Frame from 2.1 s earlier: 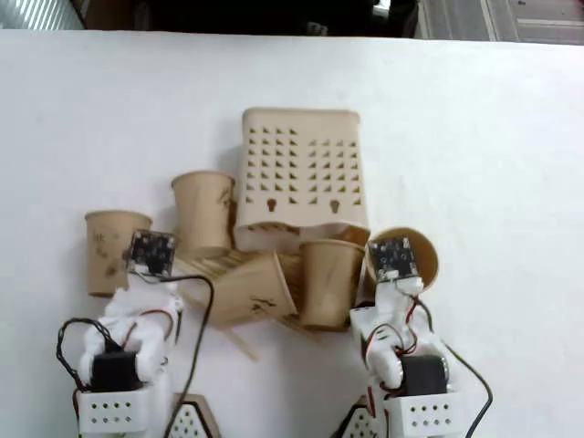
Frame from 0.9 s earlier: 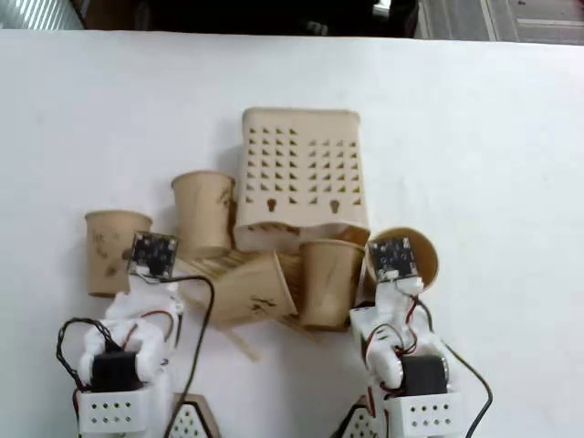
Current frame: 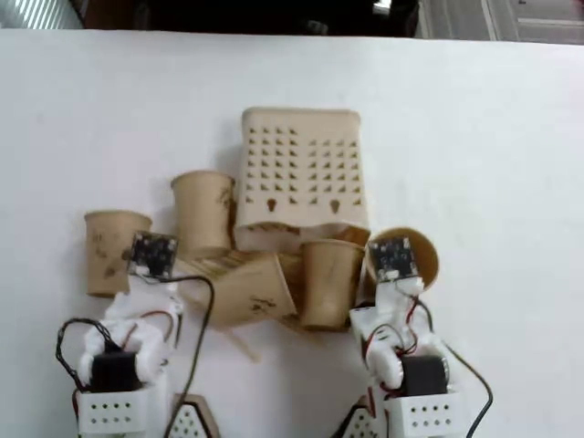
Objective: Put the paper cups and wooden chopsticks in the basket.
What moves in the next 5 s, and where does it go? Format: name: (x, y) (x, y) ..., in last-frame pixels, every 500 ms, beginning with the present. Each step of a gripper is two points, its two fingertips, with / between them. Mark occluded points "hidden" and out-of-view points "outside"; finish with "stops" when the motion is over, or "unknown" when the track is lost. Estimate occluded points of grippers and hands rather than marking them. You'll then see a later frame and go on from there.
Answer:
beige perforated plastic basket: (301, 179) (301, 179) (301, 179) (301, 179) (301, 179) (301, 179) (287, 170) (287, 178) (296, 175) (307, 169) (321, 166)
brown paper cup: (203, 214) (203, 214) (203, 214) (203, 214) (203, 214) (203, 214) (181, 211) (189, 211) stops
brown paper cup: (249, 290) (243, 287) (243, 287) (243, 287) (243, 287) (243, 287) (243, 287) (246, 298) (239, 335) (231, 378) (228, 394)
brown paper cup: (329, 284) (325, 284) (328, 285) (328, 285) (328, 285) (328, 287) (340, 296) (382, 321) (404, 332) (422, 339) (430, 341)
brown paper cup: (401, 263) (401, 263) (433, 239) (441, 234) stops
left gripper: (153, 280)/(164, 282) (153, 280)/(164, 282) (144, 266)/(155, 268) stops
right gripper: (376, 287)/(387, 285) (367, 287)/(378, 285) (401, 270)/(425, 268) (403, 239)/(452, 230) (336, 226)/(372, 199) (328, 224)/(363, 196) (332, 217)/(352, 201) (338, 191)/(352, 181) (355, 171)/(367, 165) (374, 153)/(387, 149) (387, 144)/(400, 142)

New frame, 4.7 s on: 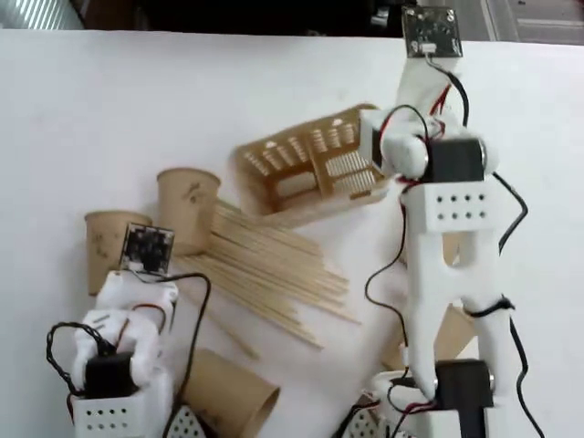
beige perforated plastic basket: (312, 166) (326, 166) (340, 167) (349, 167) stops
brown paper cup: (429, 341) (431, 341) (433, 340) (434, 339) (433, 338) (430, 338) (427, 339) (431, 333) (439, 320) (448, 307) (447, 272)
right gripper: (381, 146)/(394, 143) (391, 143)/(404, 141) (401, 140)/(414, 138) (409, 139)/(443, 137) (421, 186)/(463, 185) (433, 247)/(476, 251) (435, 300)/(475, 310) (429, 301)/(470, 311) (430, 289)/(474, 298) (431, 276)/(477, 286) (424, 250)/(472, 254)

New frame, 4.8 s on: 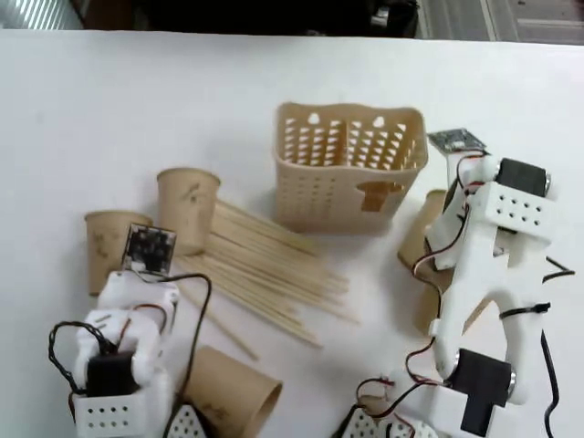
brown paper cup: (454, 299) (438, 231) (423, 162) (407, 94) (407, 97) (408, 100) (410, 106) (411, 112) (412, 114) (412, 108) (403, 127)
right gripper: (432, 269)/(479, 278) (412, 222)/(462, 217) (392, 175)/(446, 157) (372, 128)/(429, 96) (374, 125)/(431, 96) (376, 125)/(434, 97) (377, 132)/(435, 102) (378, 139)/(435, 107) (378, 142)/(436, 110) (376, 137)/(435, 105) (368, 150)/(430, 117)

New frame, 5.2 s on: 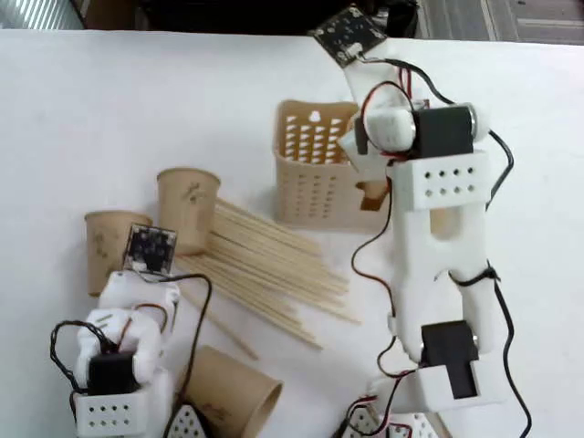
brown paper cup: (441, 234) (441, 234) (441, 234) (438, 234) (432, 235) (438, 231) (472, 211) (478, 209) stops
right gripper: (360, 157)/(425, 123) (425, 176)/(479, 163) (456, 194)/(500, 196) (442, 204)/(480, 210) (440, 203)/(475, 211) (450, 204)/(483, 214) (471, 203)/(505, 215) (453, 238)/(491, 243) (482, 215)/(513, 228) (499, 200)/(522, 217) (489, 196)/(512, 214)

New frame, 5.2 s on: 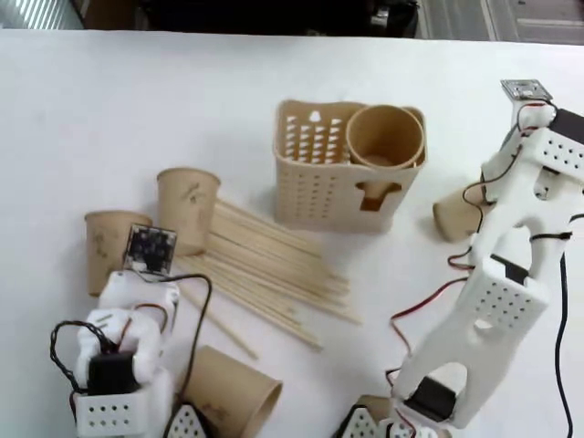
brown paper cup: (474, 208) (452, 216) (440, 224) (455, 231) (504, 206) (504, 149) (450, 117) (409, 129) (388, 139) (384, 143) (384, 143)
left gripper: (148, 266)/(159, 268) (148, 266)/(159, 268) (148, 266)/(159, 268) (148, 266)/(159, 268) (148, 266)/(159, 268) (148, 266)/(159, 268) (148, 266)/(159, 268) (148, 266)/(159, 268) (145, 266)/(156, 268) (124, 268)/(135, 269) (103, 272)/(114, 271)
right gripper: (484, 193)/(507, 212) (464, 200)/(487, 220) (440, 224)/(468, 220) (440, 245)/(474, 217) (475, 225)/(519, 191) (464, 178)/(523, 143) (414, 148)/(474, 113) (378, 152)/(439, 116) (375, 165)/(444, 130) (344, 218)/(408, 181) (276, 242)/(333, 203)

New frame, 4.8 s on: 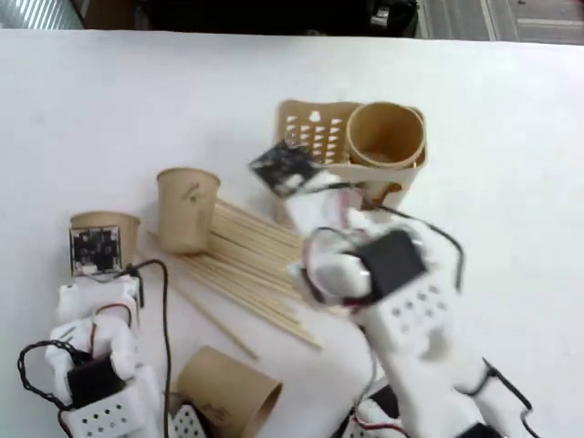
brown paper cup: (187, 211) (187, 211) (187, 211) (187, 211) (180, 190) (169, 155) (157, 120) (228, 27) (367, 51) (388, 46) (385, 73)
left gripper: (109, 271)/(120, 270) (95, 275)/(106, 273) (80, 280)/(91, 277) (69, 284)/(80, 280) stops
right gripper: (297, 252)/(356, 212) (246, 228)/(299, 190) (192, 224)/(245, 191) (156, 225)/(210, 199) (154, 212)/(207, 191) (148, 181)/(198, 161) (142, 151)/(190, 132) (192, 64)/(263, 47) (321, 73)/(416, 58) (354, 68)/(416, 62) (351, 89)/(411, 86)

